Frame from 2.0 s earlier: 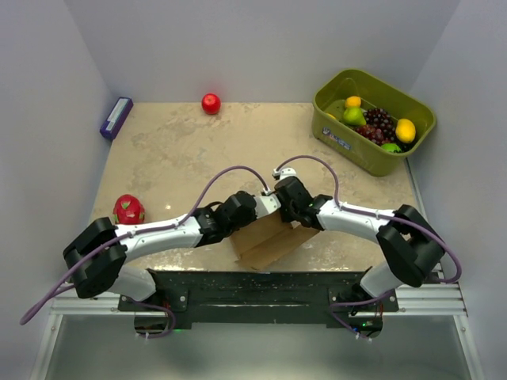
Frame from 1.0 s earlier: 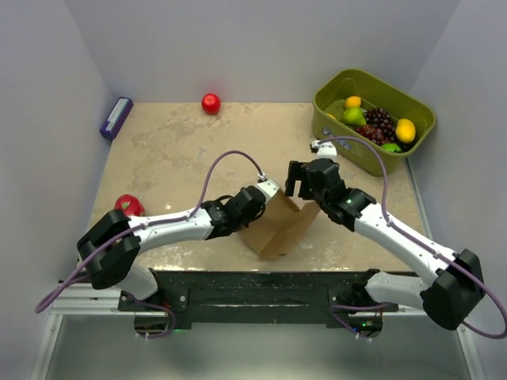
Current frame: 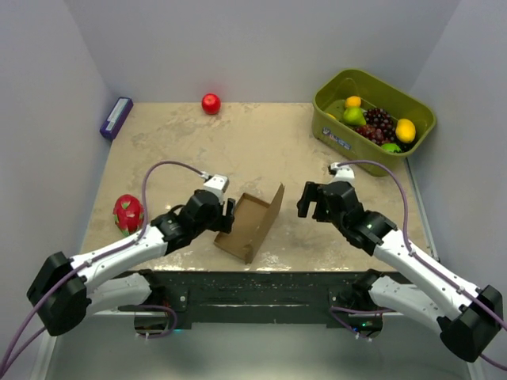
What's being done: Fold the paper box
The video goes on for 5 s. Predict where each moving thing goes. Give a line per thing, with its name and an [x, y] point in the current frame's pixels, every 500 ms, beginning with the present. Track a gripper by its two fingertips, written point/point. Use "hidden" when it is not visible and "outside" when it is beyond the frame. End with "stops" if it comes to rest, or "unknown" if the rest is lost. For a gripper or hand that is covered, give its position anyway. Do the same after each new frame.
brown cardboard box: [250, 225] [250, 225] [250, 224] [248, 220] [247, 217] [246, 215] [246, 215] [241, 211] [230, 202] [227, 196] [227, 196]
robot's left gripper: [213, 211]/[232, 217] [194, 225]/[214, 226] [205, 232]/[222, 234] [218, 238]/[234, 243] [213, 215]/[232, 220] [199, 167]/[220, 174] [196, 188]/[217, 195] [194, 187]/[216, 194] [192, 186]/[214, 193] [195, 182]/[217, 192] [166, 173]/[191, 177]
robot's right gripper: [299, 204]/[325, 206] [280, 219]/[303, 221] [271, 219]/[294, 221] [253, 200]/[275, 201] [279, 169]/[302, 173] [308, 207]/[330, 212] [289, 238]/[309, 241] [274, 232]/[291, 235] [264, 199]/[282, 202] [271, 180]/[294, 180] [264, 179]/[286, 172]

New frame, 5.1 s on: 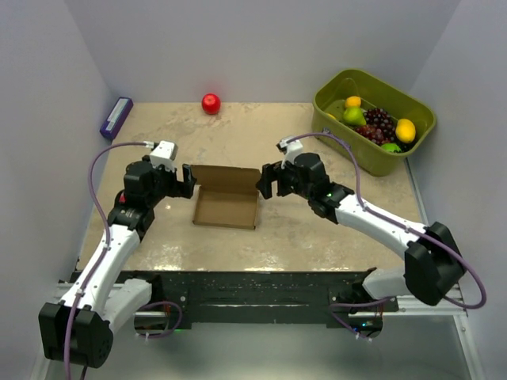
brown cardboard box: [227, 196] [227, 196] [225, 193] [233, 199] [239, 206] [238, 208] [243, 209] [248, 208] [252, 206] [254, 197] [257, 186]
robot's left gripper: [170, 172]/[195, 178] [177, 172]/[200, 180] [182, 174]/[204, 183] [185, 175]/[206, 185] [188, 175]/[205, 184] [198, 179]/[211, 187] [209, 186]/[210, 187] [214, 188]/[214, 188] [219, 185]/[219, 185] [227, 172]/[227, 172] [230, 166]/[230, 166]
robot's right gripper: [257, 184]/[278, 176] [257, 186]/[268, 178] [258, 180]/[258, 180] [272, 186]/[272, 186] [275, 190]/[276, 190] [274, 191]/[274, 191] [277, 189]/[277, 189] [282, 187]/[282, 187] [283, 188]/[283, 188] [287, 180]/[287, 180] [287, 173]/[288, 173]

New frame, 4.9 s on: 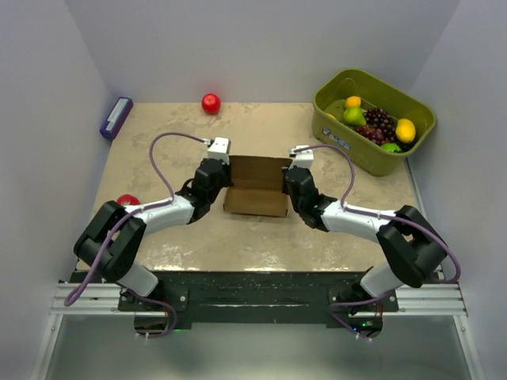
brown cardboard box: [257, 186] [257, 189] [259, 193] [260, 196] [261, 207] [264, 210] [265, 216] stops
robot's left gripper: [230, 166]/[230, 166] [232, 170]/[232, 170] [232, 174]/[232, 174] [234, 181]/[234, 181] [235, 190]/[235, 190] [235, 194]/[235, 194] [228, 214]/[235, 217] [217, 211]/[237, 219] [215, 202]/[237, 210] [233, 188]/[247, 194] [241, 200]/[250, 204]
robot's right gripper: [287, 173]/[287, 173] [289, 177]/[290, 177] [289, 181]/[289, 181] [289, 189]/[290, 189] [285, 203]/[300, 206] [287, 212]/[307, 213] [292, 213]/[312, 211] [280, 210]/[301, 209] [272, 200]/[293, 198] [268, 206]/[281, 203] [268, 215]/[279, 213]

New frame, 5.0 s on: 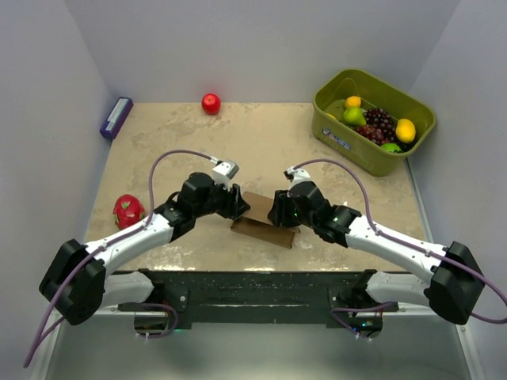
robot's left gripper: [241, 202]/[249, 206] [239, 215]/[247, 219] [238, 222]/[245, 225] [236, 214]/[244, 218] [226, 216]/[234, 218] [227, 217]/[235, 220] [228, 216]/[236, 219] [223, 211]/[240, 216] [221, 206]/[240, 211] [219, 213]/[237, 216] [228, 219]/[243, 220]
robot's right gripper: [269, 216]/[279, 214] [270, 225]/[280, 224] [268, 228]/[277, 227] [271, 226]/[283, 225] [289, 225]/[300, 224] [289, 231]/[299, 230] [287, 229]/[297, 229] [288, 225]/[301, 227] [291, 224]/[291, 224] stops

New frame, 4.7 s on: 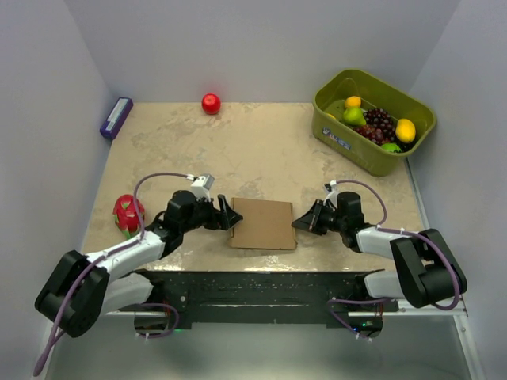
brown cardboard box: [263, 224] [263, 224] [261, 224] [259, 225] [256, 226] [255, 224] [255, 222] [254, 222] [254, 227] [256, 222] [261, 209]
robot's left gripper: [225, 214]/[241, 216] [233, 222]/[244, 222] [241, 220]/[247, 220] [242, 217]/[246, 217] [233, 219]/[236, 217] [228, 217]/[231, 215] [228, 215]/[230, 212] [228, 216]/[229, 213] [226, 217]/[230, 210] [202, 197]/[209, 192] [193, 170]/[214, 180]
robot's right gripper: [294, 224]/[294, 224] [294, 224]/[294, 224] [296, 224]/[297, 224] [300, 206]/[317, 208] [263, 211]/[283, 198] [246, 245]/[264, 225] [241, 250]/[259, 229] [257, 237]/[270, 225] [259, 236]/[264, 230] [265, 233]/[272, 226] [269, 220]/[276, 213]

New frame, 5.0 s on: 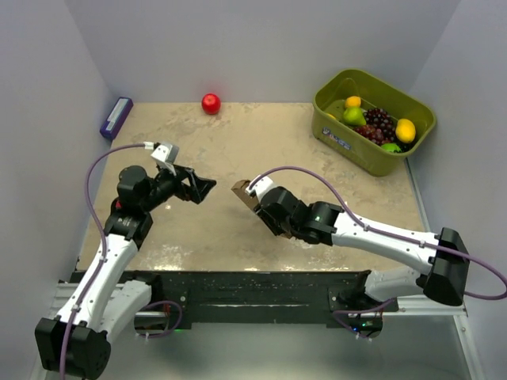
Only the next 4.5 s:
brown cardboard box: [261, 209] [252, 212] [247, 214] stops
robot's left gripper: [193, 170]/[214, 180] [190, 173]/[212, 185] [186, 174]/[209, 184] [187, 176]/[210, 187] [189, 178]/[210, 190] [194, 183]/[212, 195] [199, 188]/[215, 198] [203, 193]/[217, 202] [210, 198]/[218, 204] [216, 201]/[222, 206]
robot's right gripper: [269, 220]/[276, 213] [258, 220]/[263, 211] [254, 221]/[260, 207] [250, 223]/[261, 197] [253, 215]/[270, 191] [275, 219]/[297, 210] [279, 218]/[296, 215] [276, 215]/[287, 213] [280, 215]/[283, 214] [283, 213]/[283, 213]

